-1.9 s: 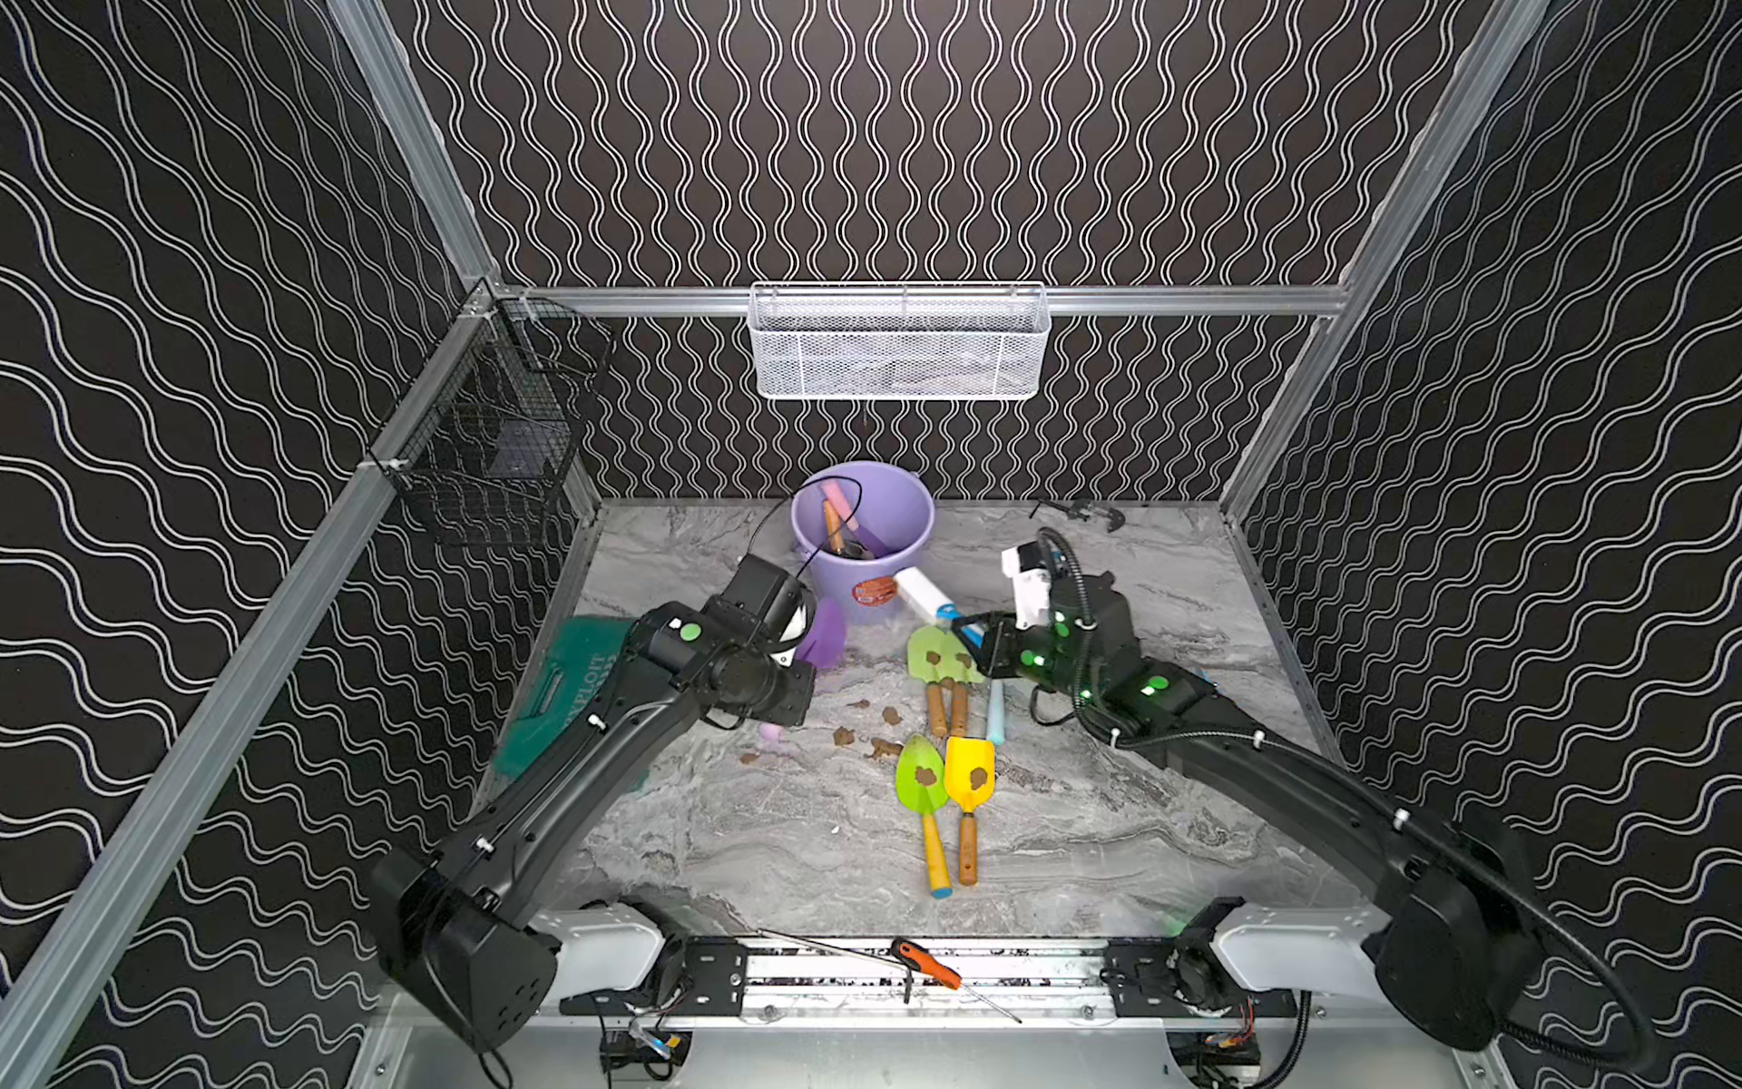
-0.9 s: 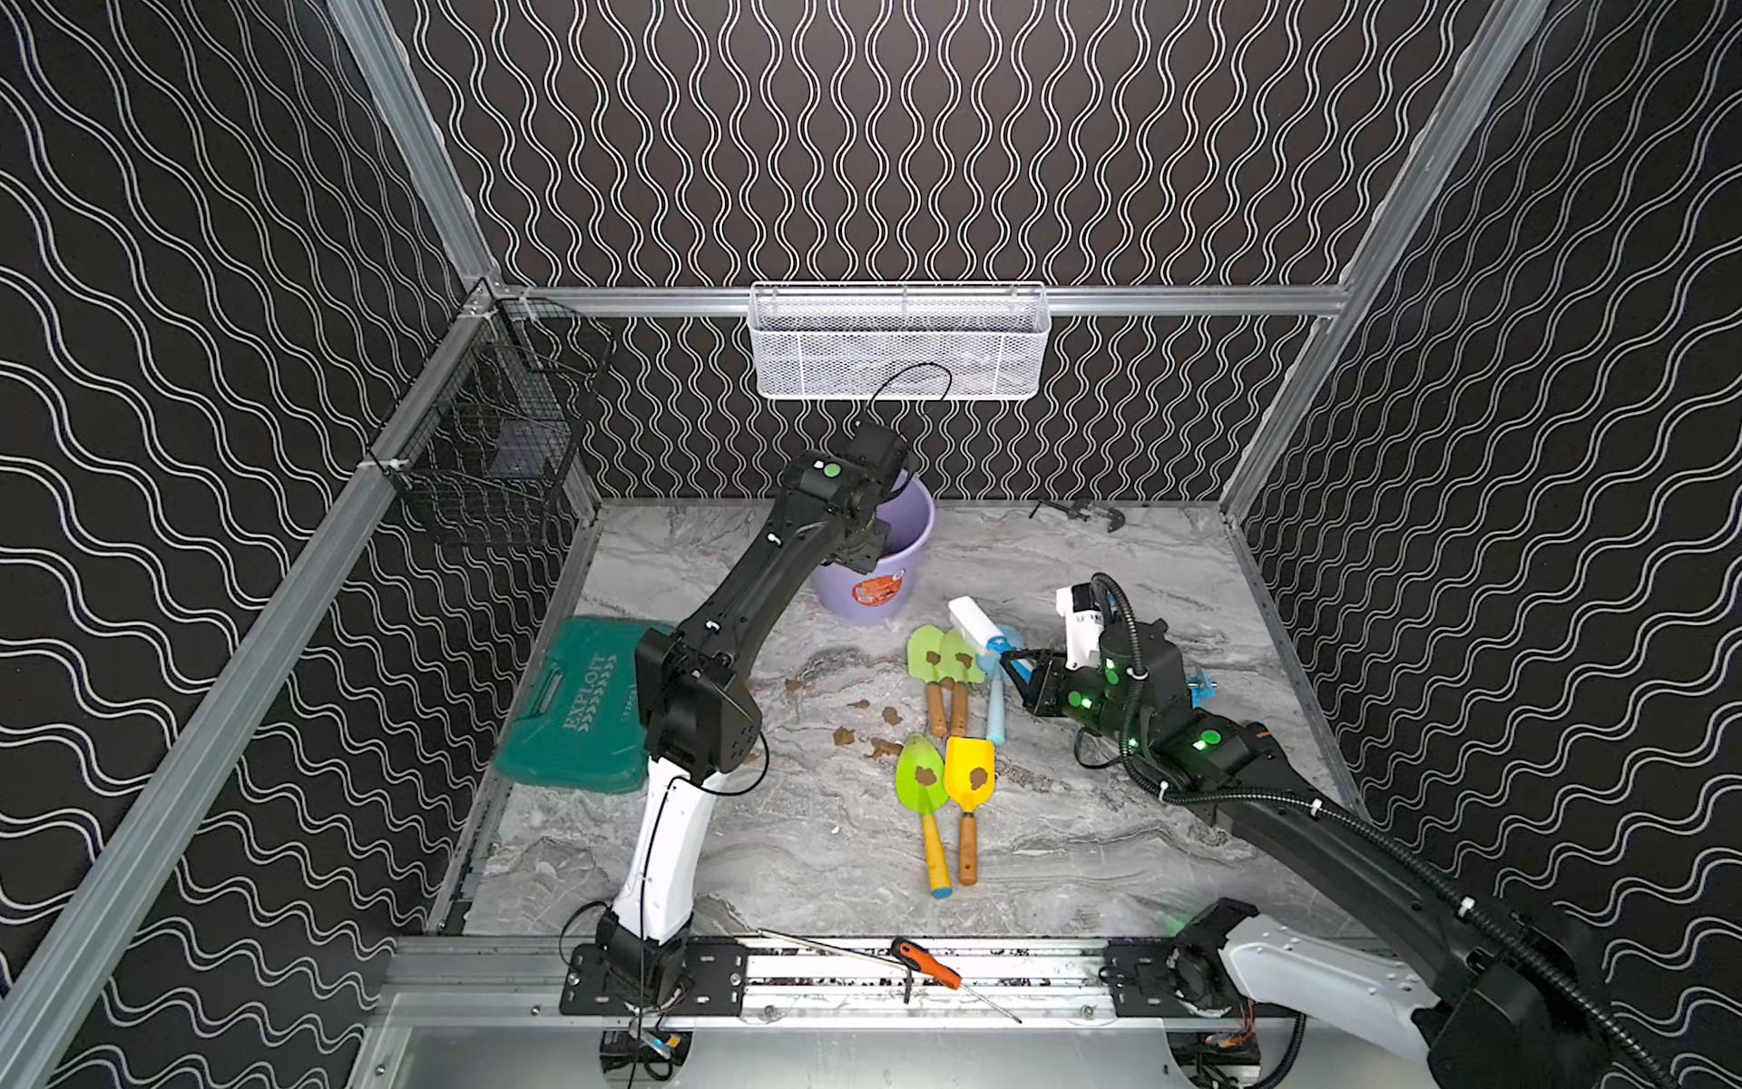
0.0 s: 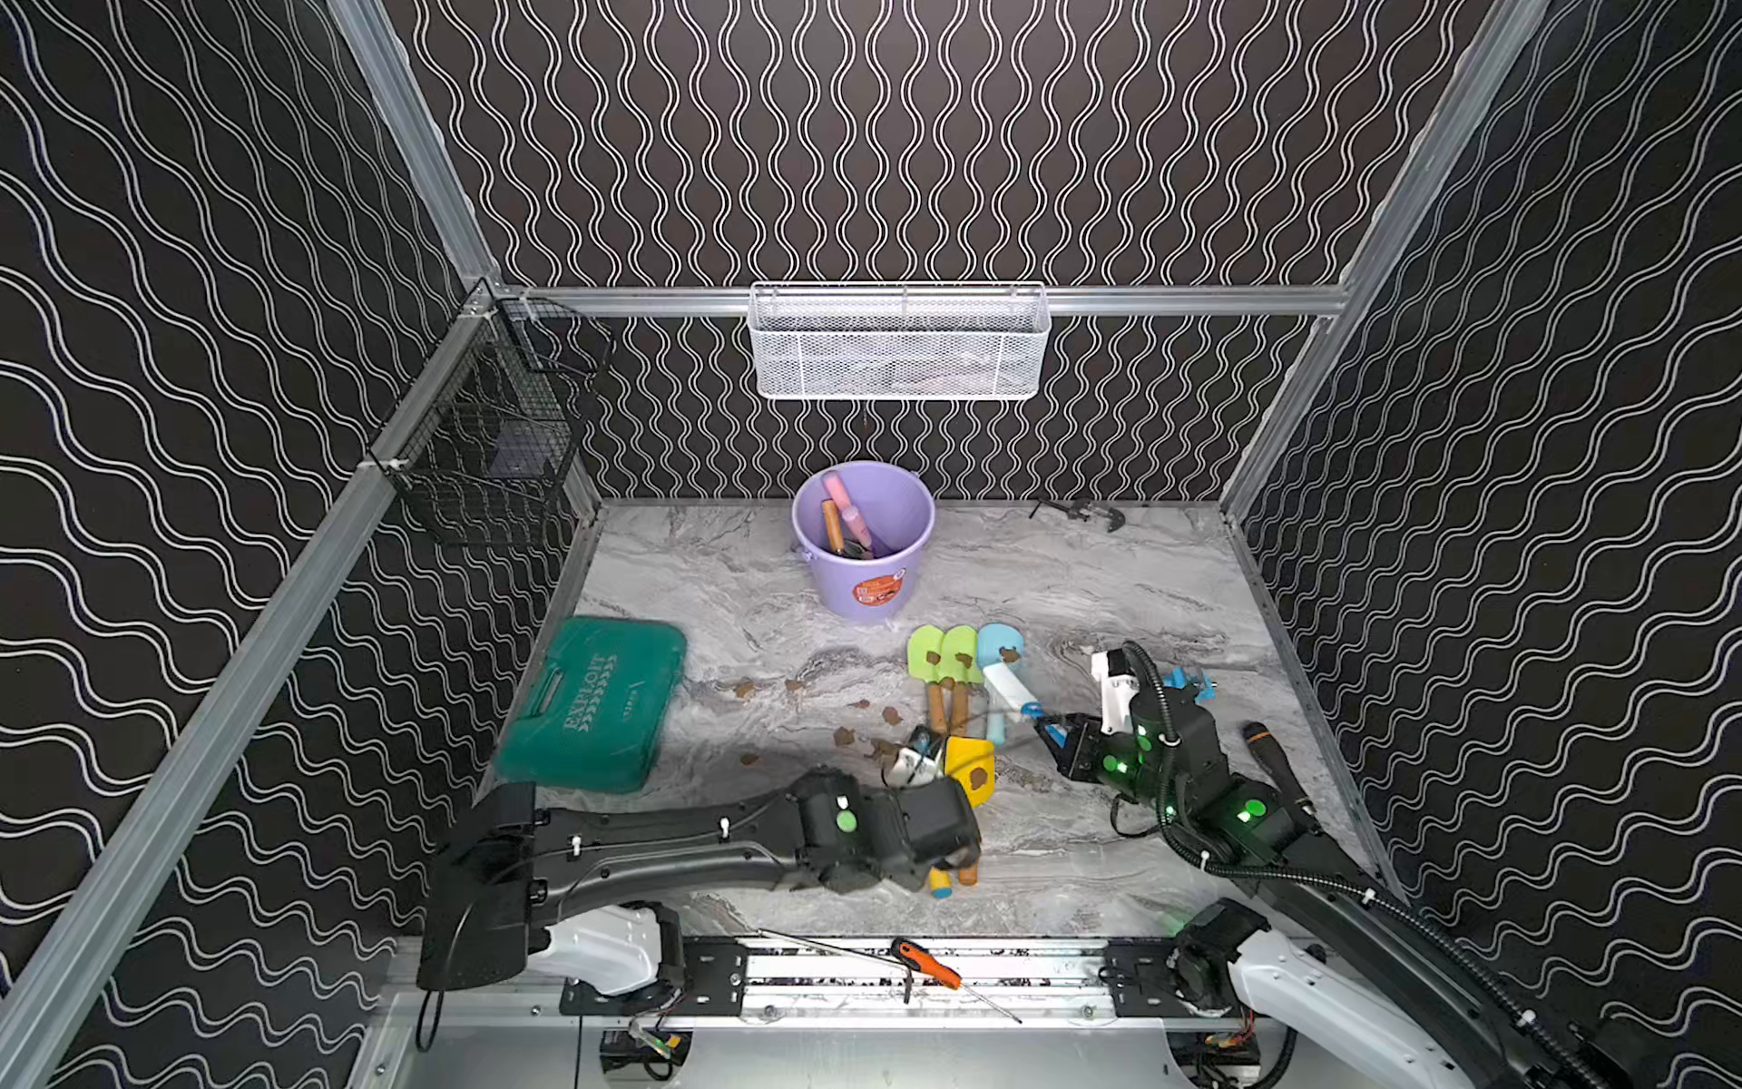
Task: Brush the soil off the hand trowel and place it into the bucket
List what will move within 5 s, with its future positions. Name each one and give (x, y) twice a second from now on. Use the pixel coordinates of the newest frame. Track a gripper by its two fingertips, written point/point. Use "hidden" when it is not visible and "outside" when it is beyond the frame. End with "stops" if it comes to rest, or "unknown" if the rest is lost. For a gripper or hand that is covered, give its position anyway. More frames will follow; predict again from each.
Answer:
white brush with blue handle: (1026, 708) (1032, 716) (1032, 721) (1026, 716) (1021, 710) (987, 709) (950, 736) (928, 725) (905, 754) (909, 726) (906, 711)
green trowel with yellow handle: (925, 809) (925, 809) (925, 809) (902, 790) (879, 771) (857, 758) (843, 758) stops
robot's left gripper: (880, 816)/(924, 838) (904, 848)/(950, 869) (903, 851)/(942, 868) (885, 858)/(916, 872) (874, 843)/(886, 847) (828, 804)/(844, 812) (820, 809)/(836, 819) (797, 804)/(813, 812) (795, 795)/(811, 803) stops
robot's right gripper: (1037, 722)/(1047, 724) (1042, 732)/(1052, 734) (1042, 739)/(1051, 741) (1037, 738)/(1047, 740) (1036, 733)/(1045, 735) (996, 721)/(1004, 720) (921, 766)/(928, 762) (936, 731)/(946, 727) (906, 749)/(916, 745) (898, 752)/(906, 746) (909, 719)/(919, 715)

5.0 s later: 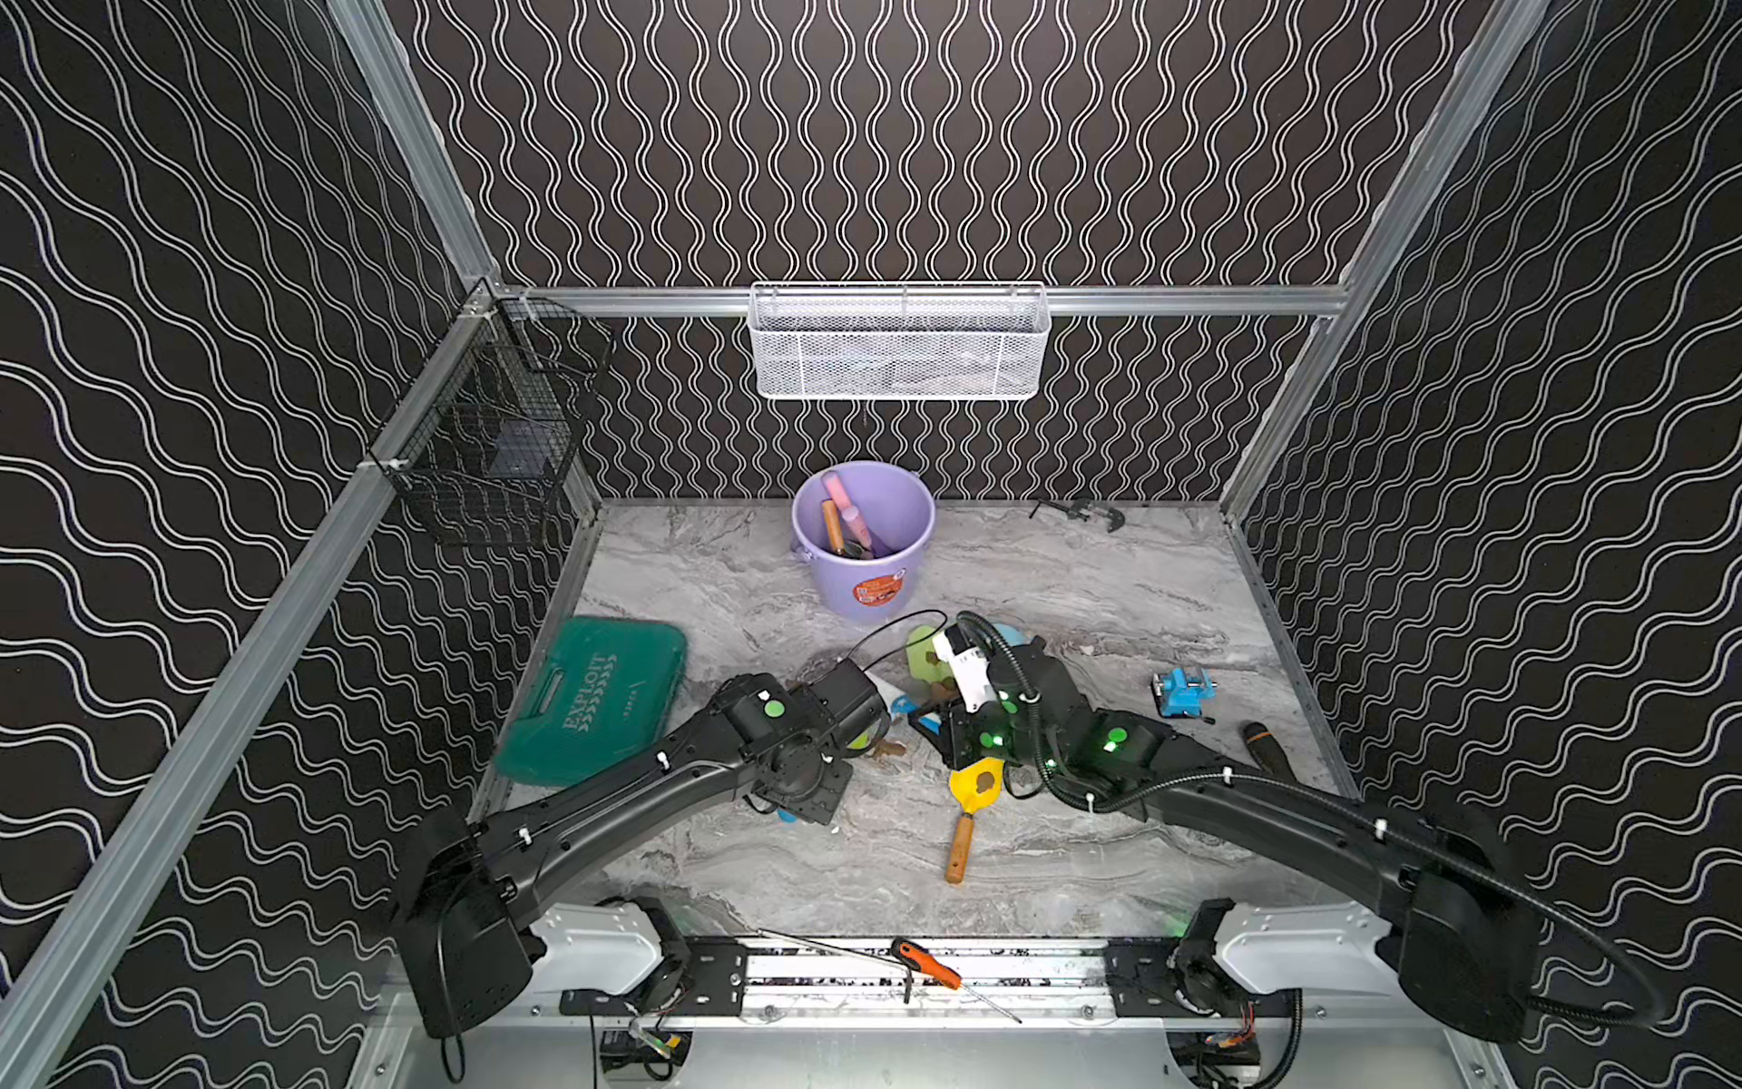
white brush with blue handle: (906, 711) (893, 746) (890, 738) (953, 653) (966, 643) (948, 639) (952, 636) (956, 633) (934, 627) (906, 657) (935, 675)
green trowel with yellow handle: (838, 746) (838, 741) (836, 735) (841, 730) (856, 688) (858, 660) (862, 638) (867, 616) (832, 679) (827, 696) (837, 655)
robot's left gripper: (799, 789)/(815, 797) (804, 785)/(820, 793) (798, 781)/(814, 788) (819, 772)/(834, 774) (858, 701)/(858, 690) (857, 697)/(855, 686) (857, 694)/(855, 683) (856, 695)/(854, 684) (815, 733)/(831, 734) (799, 738)/(815, 743) (814, 713)/(830, 718)
robot's right gripper: (909, 719)/(919, 715) (896, 755)/(905, 750) (894, 746)/(902, 742) (967, 668)/(976, 667) (1001, 672)/(1007, 673) (962, 655)/(965, 657) (953, 679)/(957, 682) (967, 676)/(971, 678) (941, 652)/(948, 652) (893, 700)/(901, 699) (964, 669)/(974, 669)

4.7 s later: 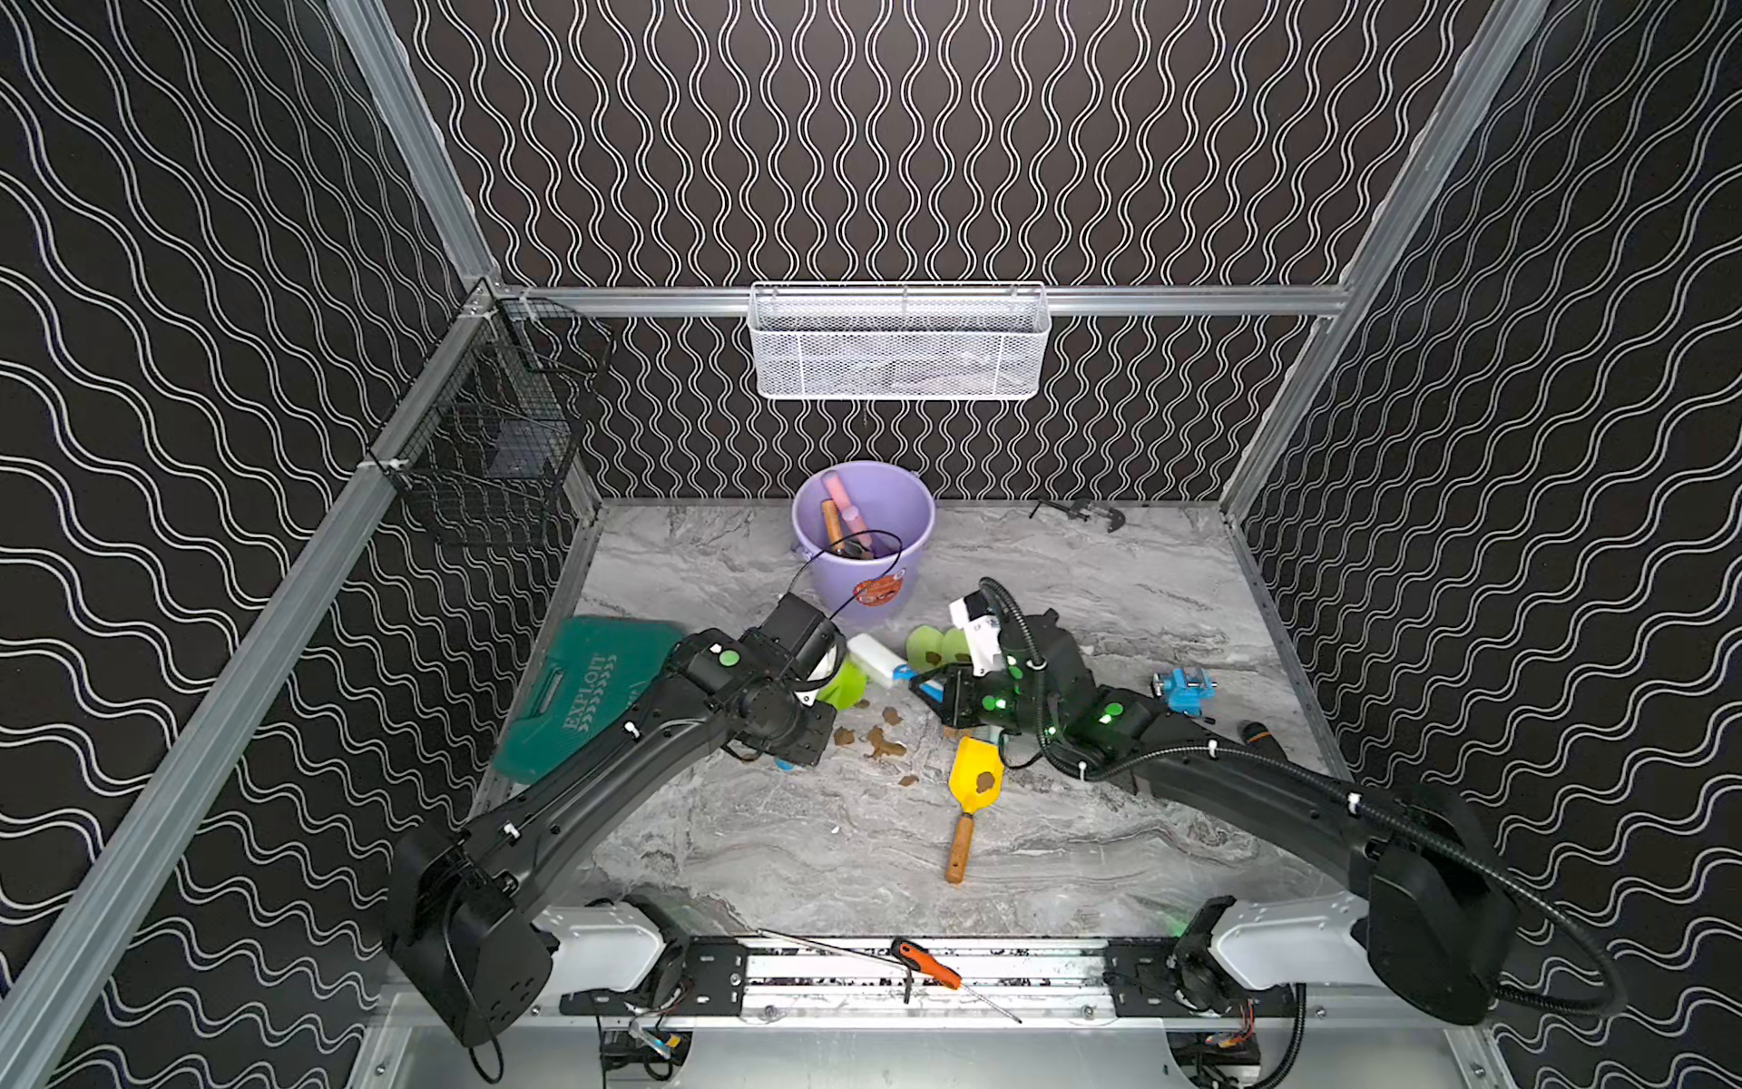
white brush with blue handle: (896, 670) (962, 678) (1004, 683) (1011, 683) (1015, 679) (1018, 672) (1042, 689) (1042, 702) stops
green trowel with yellow handle: (825, 702) (845, 624) (859, 564) (865, 530) (868, 534) (871, 547) stops
robot's left gripper: (799, 739)/(815, 744) (826, 680)/(842, 686) (837, 583)/(853, 589) (835, 552)/(850, 557) (838, 547)/(857, 554) (829, 537)/(853, 546) (855, 717)/(885, 730) (916, 819)/(956, 848) (935, 836)/(973, 865) (943, 845)/(971, 868) (946, 842)/(953, 848)
robot's right gripper: (912, 683)/(921, 683) (991, 692)/(1001, 693) (1022, 703)/(1032, 704) (1025, 703)/(1036, 704) (1022, 702)/(1032, 704) (1027, 691)/(1038, 692) (1053, 708)/(1063, 710) (1053, 723)/(1064, 726) stops

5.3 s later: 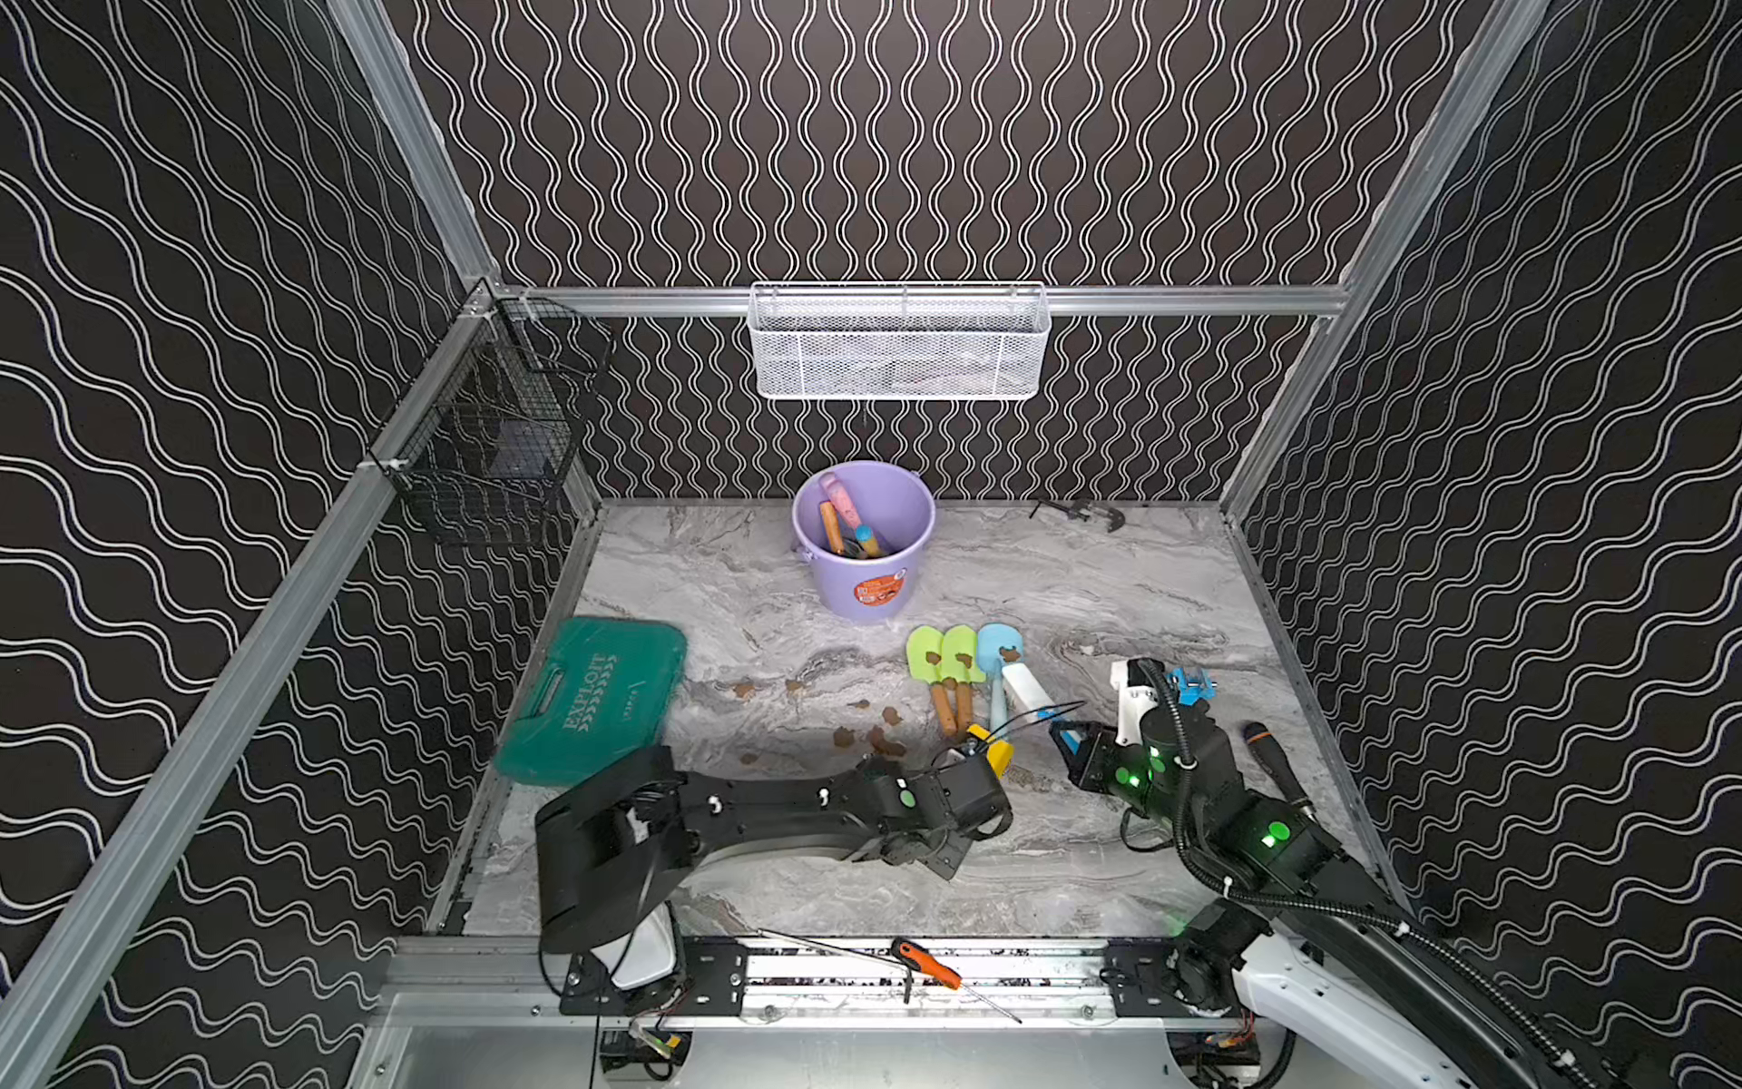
white brush with blue handle: (1040, 708) (1002, 710) (964, 712) (936, 713) (905, 729) (926, 695) (955, 678) (971, 666) (942, 646) (925, 671) (931, 639)
yellow trowel with wooden handle: (961, 781) (919, 764) (877, 746) (846, 735) (838, 737) (837, 738) (845, 716) (840, 648) (845, 637) stops
robot's left gripper: (933, 826)/(945, 834) (869, 785)/(883, 793) (828, 759)/(842, 767) (807, 764)/(821, 772) (797, 771)/(811, 779) (794, 780)/(808, 788) (840, 764)/(853, 765) (840, 690)/(843, 681) (844, 678)/(845, 668) stops
robot's right gripper: (1053, 726)/(1063, 729) (1003, 737)/(1011, 737) (934, 754)/(942, 751) (940, 726)/(951, 724) (902, 744)/(912, 741) (933, 708)/(944, 706) (969, 696)/(979, 697) (990, 690)/(996, 691) (966, 664)/(969, 664) (946, 681)/(948, 683) (961, 659)/(963, 659)

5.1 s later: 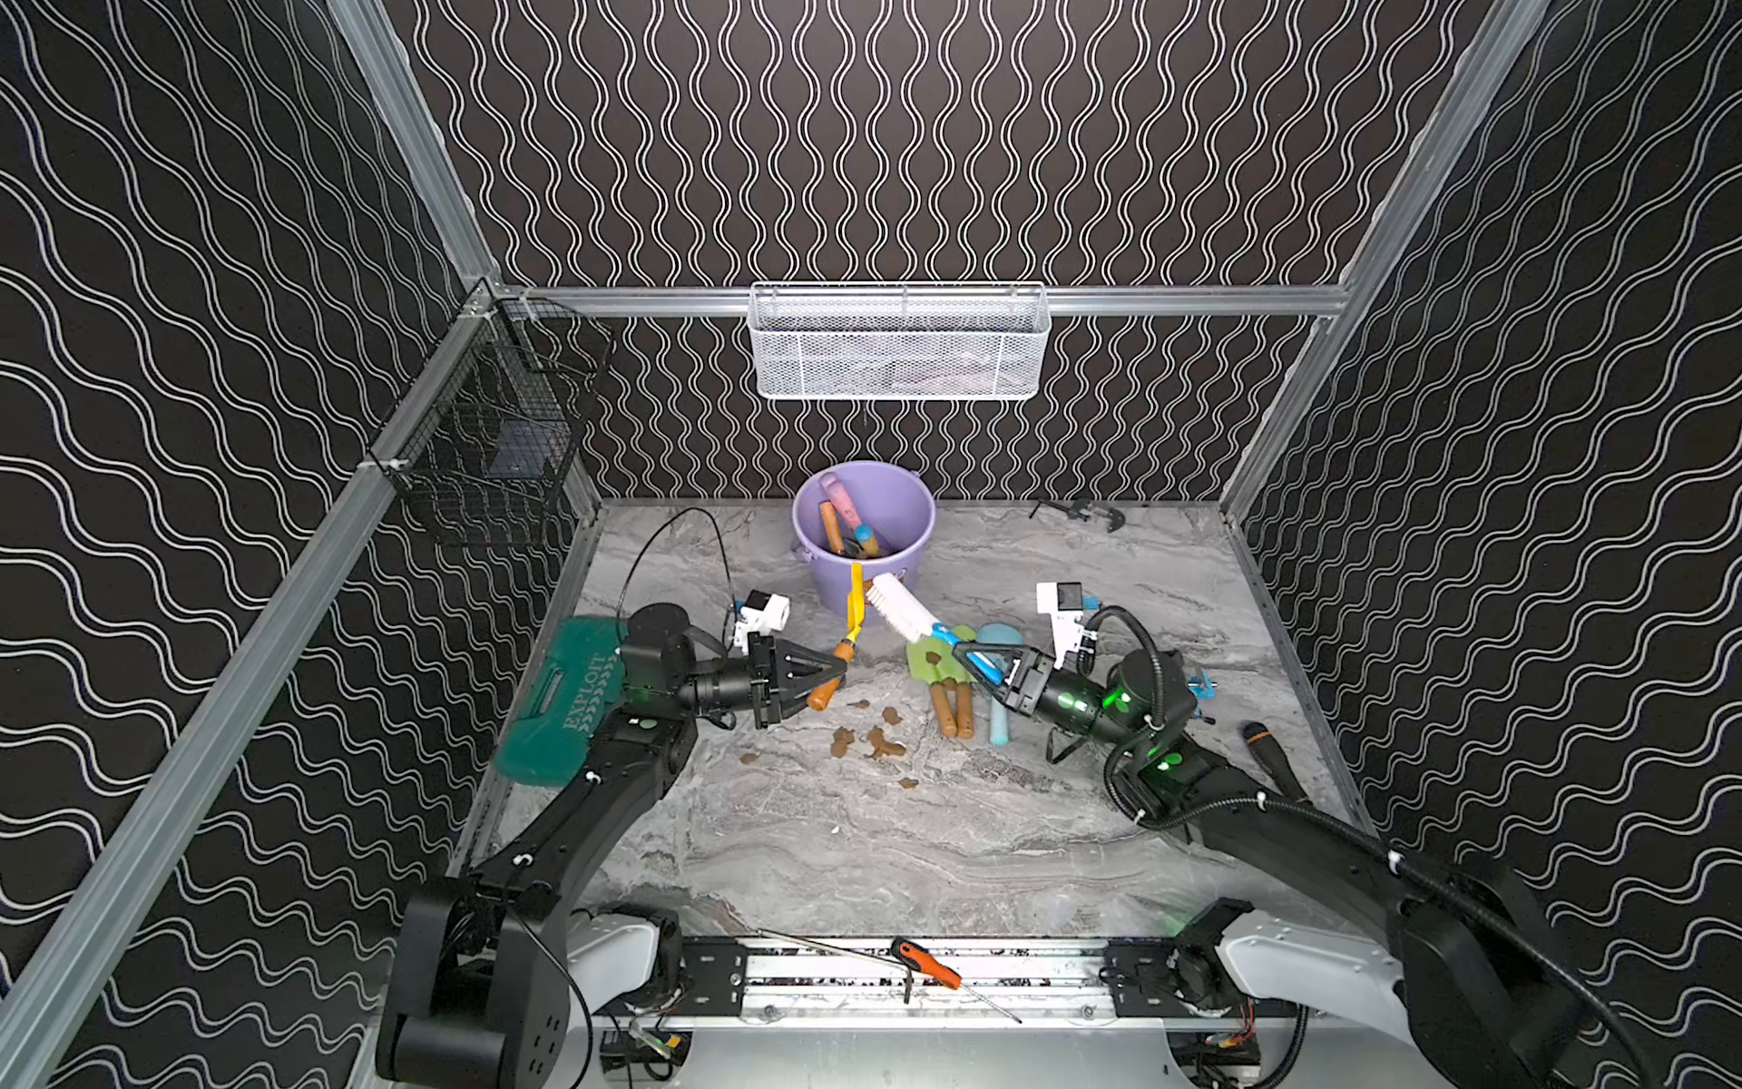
white brush with blue handle: (934, 629) (932, 641) (923, 659) (918, 667) (925, 662) (919, 661) (915, 666) (915, 694) (951, 702) (951, 687) (980, 665)
yellow trowel with wooden handle: (846, 634) (846, 633) (843, 636) (841, 667) (841, 717) (838, 734) (843, 740) (841, 727) (832, 733) (832, 696) (859, 555)
robot's left gripper: (844, 678)/(844, 668) (843, 678)/(844, 668) (843, 682)/(844, 672) (842, 677)/(844, 668) (839, 760)/(850, 756) (825, 766)/(837, 764) (832, 776)/(844, 774) (832, 767)/(844, 765) (814, 776)/(827, 775) (811, 740)/(825, 739) (842, 581)/(856, 583)
robot's right gripper: (956, 647)/(958, 648) (949, 685)/(951, 687) (940, 662)/(942, 664) (932, 697)/(936, 700) (938, 681)/(943, 685) (946, 684)/(951, 687) (934, 682)/(941, 685) (929, 708)/(935, 711) (965, 717)/(972, 721) (963, 700)/(970, 703) (993, 685)/(1001, 687)

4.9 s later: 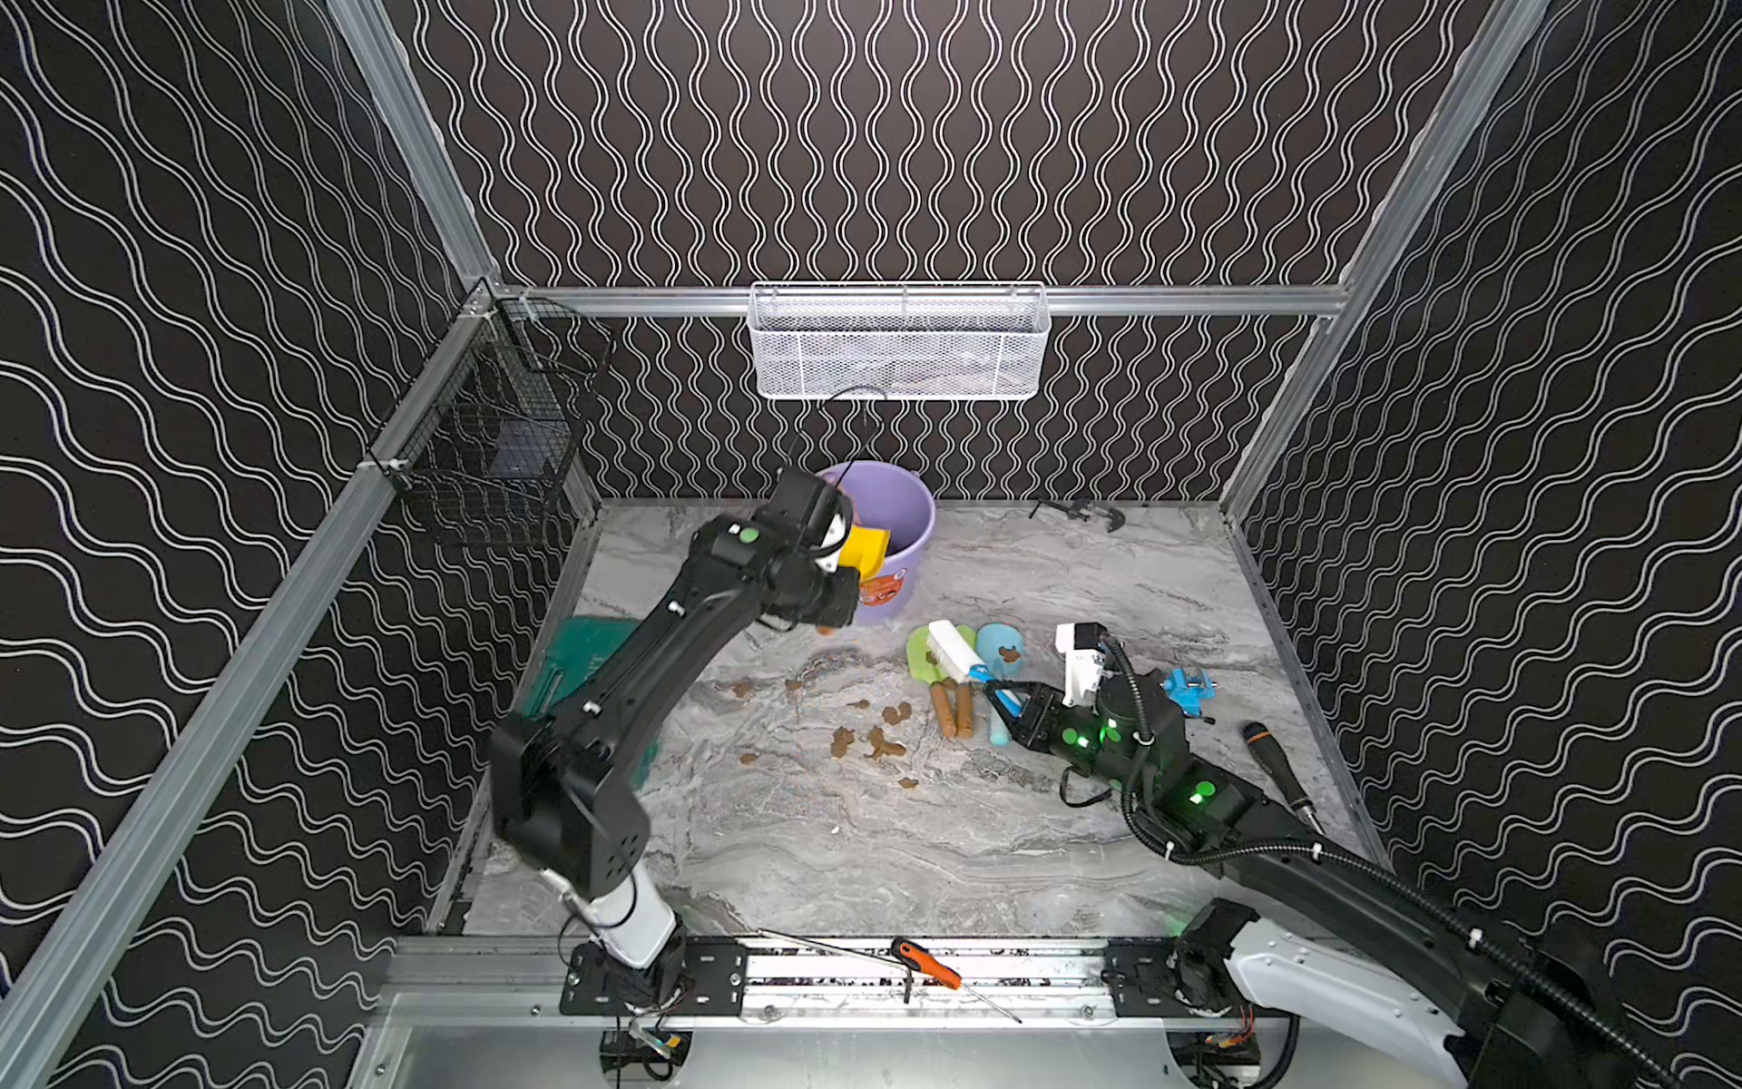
white brush with blue handle: (974, 667) (992, 662) (996, 662) (1022, 672) (1032, 678) (1037, 678) (1037, 678) (1037, 681) (1026, 678) (999, 694) (941, 725)
yellow trowel with wooden handle: (852, 572) (876, 530) (883, 549) stops
light green trowel with wooden handle: (934, 678) (934, 678) (934, 678) (934, 678) (934, 678) (934, 678) (934, 678) (942, 670) hidden (882, 705) (873, 709)
robot's left gripper: (836, 608)/(850, 609) (867, 537)/(880, 539) (854, 522)/(886, 527) (871, 666)/(904, 676) (919, 692)/(952, 699) (930, 702)/(959, 709) (923, 705)/(949, 713) (924, 696)/(938, 701) (892, 686)/(908, 691) (851, 723)/(867, 730) (844, 745)/(860, 753)
robot's right gripper: (987, 685)/(995, 688) (1006, 678)/(1013, 681) (1007, 678)/(1014, 681) (1035, 689)/(1045, 692) (1041, 694)/(1051, 697) (1046, 697)/(1056, 700) (1047, 699)/(1057, 702) (1047, 699)/(1056, 702) (1035, 696)/(1044, 699) (1022, 709)/(1029, 710) (941, 753)/(946, 751)

